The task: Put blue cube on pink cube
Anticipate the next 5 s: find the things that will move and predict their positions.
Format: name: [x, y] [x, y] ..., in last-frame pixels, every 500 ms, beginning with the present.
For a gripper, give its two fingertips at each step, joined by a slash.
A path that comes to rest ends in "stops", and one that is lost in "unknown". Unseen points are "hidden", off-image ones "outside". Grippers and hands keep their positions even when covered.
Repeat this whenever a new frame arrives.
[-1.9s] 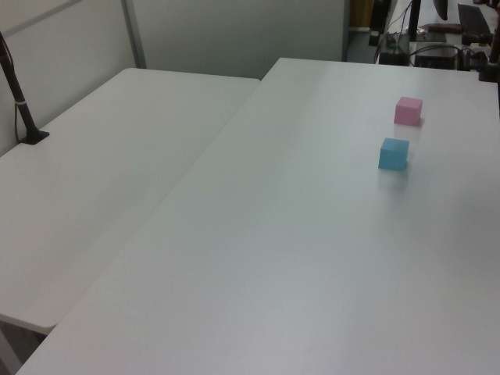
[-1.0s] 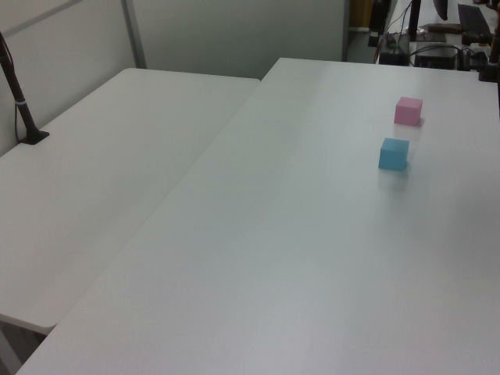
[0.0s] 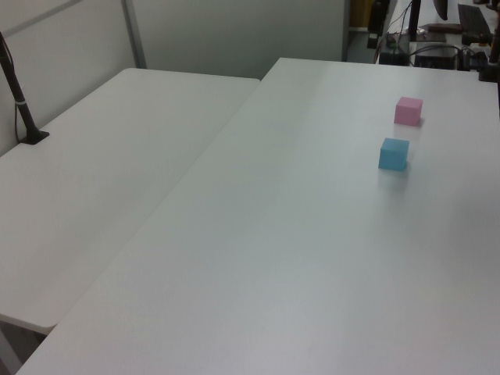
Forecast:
gripper: [377, 38]/[372, 50] [378, 38]/[373, 50] [380, 31]/[375, 43] [380, 32]/[375, 44] [387, 37]/[383, 48] [390, 37]/[386, 48] [419, 47]/[418, 58] [418, 97]/[411, 111] [416, 116]/[408, 131] [405, 131]/[397, 147] [403, 135]/[396, 152]

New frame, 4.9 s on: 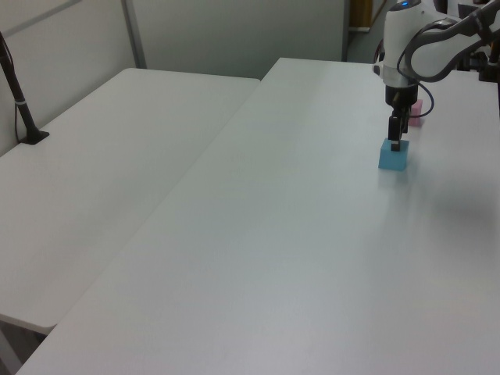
blue cube: [394, 154] [393, 152] [391, 142] [390, 104] [400, 74] [407, 70] [412, 75] [413, 81] [414, 87] [411, 93] [410, 93]
gripper: [403, 134]/[396, 150] [402, 143]/[397, 160] [400, 135]/[396, 146] [398, 98]/[394, 108] [406, 67]/[402, 76] [423, 57]/[421, 65] [420, 71]/[417, 79] [423, 76]/[419, 83] [421, 82]/[418, 90] [418, 88]/[415, 95] [419, 81]/[414, 94]

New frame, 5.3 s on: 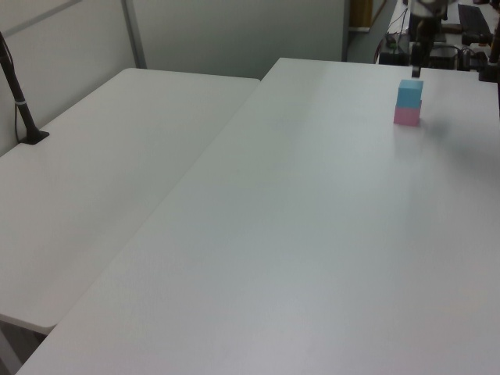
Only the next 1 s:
gripper: [424, 67]/[416, 79] [425, 19]/[409, 26] [398, 21]/[386, 34]

